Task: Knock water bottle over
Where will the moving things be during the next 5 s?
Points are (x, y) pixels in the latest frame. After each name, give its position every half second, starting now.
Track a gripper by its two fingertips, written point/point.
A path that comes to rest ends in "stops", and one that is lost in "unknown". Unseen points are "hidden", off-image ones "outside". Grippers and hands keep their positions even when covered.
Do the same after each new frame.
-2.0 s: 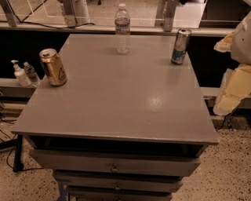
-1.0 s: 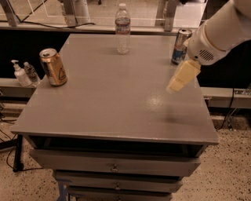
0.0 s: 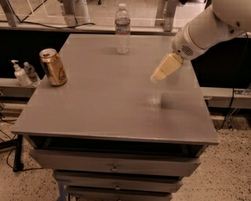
clear plastic water bottle: (123, 30) (123, 30) (123, 30) (123, 30) (123, 30) (122, 30) (124, 29) (127, 26) (126, 24) (128, 29) (135, 43)
robot gripper with yellow fingers: (154, 79)/(169, 42) (140, 69)/(156, 37) (125, 60)/(144, 31) (119, 52)/(137, 27) (114, 45)/(130, 23) (112, 37)/(122, 23) (116, 33)/(121, 24) (119, 30)/(124, 21) (119, 31)/(124, 19) (121, 37)/(126, 23) (130, 51)/(135, 37)

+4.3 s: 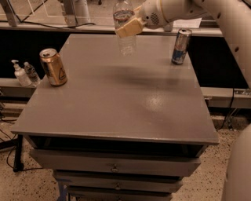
clear plastic water bottle: (125, 25) (133, 38) (140, 52) (146, 63) (146, 69) (144, 71) (144, 74) (145, 76) (146, 74) (146, 71) (146, 67)
robot gripper with yellow fingers: (118, 33)/(124, 18) (127, 47)/(132, 33) (136, 60)/(140, 47) (143, 71)/(146, 58) (144, 78)/(146, 64) (142, 80)/(145, 65) (141, 85)/(143, 64) (140, 90)/(142, 62) (141, 91)/(143, 60) (141, 91)/(142, 59) (140, 91)/(142, 58)

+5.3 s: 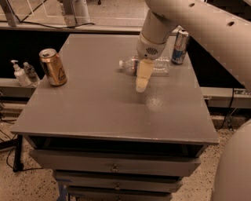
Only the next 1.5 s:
robot gripper with yellow fingers: (140, 90)/(142, 57) (147, 85)/(152, 52) (164, 74)/(171, 40) (176, 67)/(185, 32)

